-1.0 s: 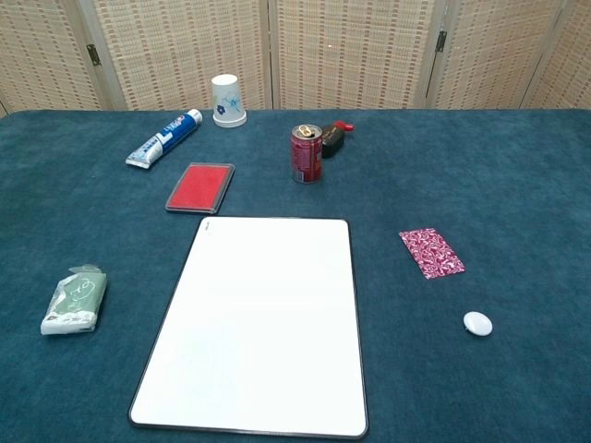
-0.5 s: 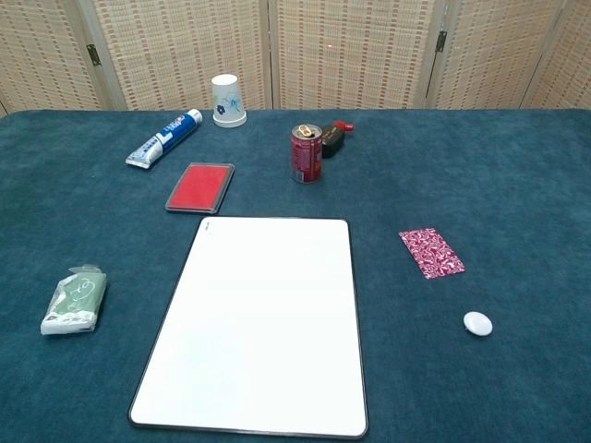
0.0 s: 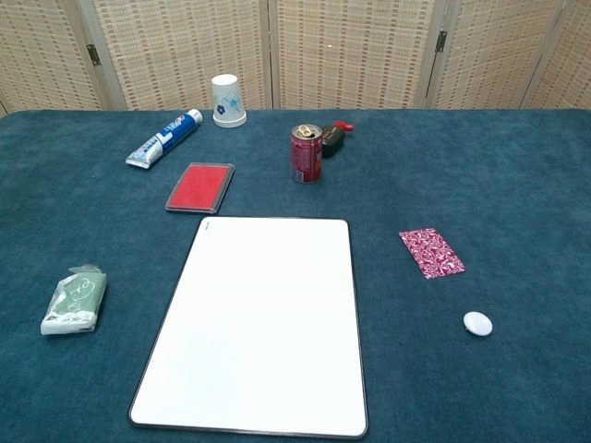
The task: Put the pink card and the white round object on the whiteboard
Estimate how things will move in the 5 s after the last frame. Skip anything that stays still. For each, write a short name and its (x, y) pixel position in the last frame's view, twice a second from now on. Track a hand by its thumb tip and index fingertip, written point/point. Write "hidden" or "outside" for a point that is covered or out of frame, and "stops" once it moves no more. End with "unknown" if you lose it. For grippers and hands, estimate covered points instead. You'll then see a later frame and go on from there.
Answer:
pink patterned card: (431, 253) (431, 253) (431, 253) (431, 253) (431, 253) (431, 253) (432, 252) (431, 249) (388, 241) (311, 255) (285, 266)
right robot hand: outside (529, 250)/(487, 172) (472, 269)/(434, 211) (457, 277)/(421, 222) (447, 280)/(412, 226) (444, 279)/(412, 225) (444, 278)/(413, 228) (440, 275)/(410, 228) (397, 264)/(366, 223) (328, 272)/(292, 222) (353, 272)/(311, 214)

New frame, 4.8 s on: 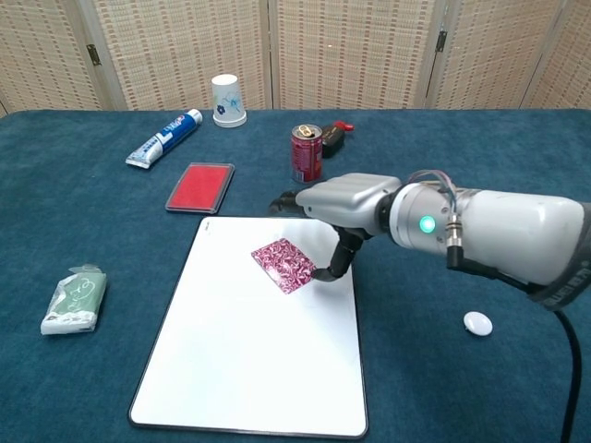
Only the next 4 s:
white round magnet: (477, 323) (477, 323) (477, 323) (477, 323) (477, 323) (477, 324) (411, 282) (329, 263) (300, 257)
right robot hand: (313, 274)/(272, 210) (412, 269)/(369, 221) (506, 327)/(466, 290) (505, 340)/(469, 304) (494, 342)/(465, 312) (483, 341)/(464, 315) (415, 298)/(399, 274) (330, 277)/(319, 256) (302, 269)/(290, 250)

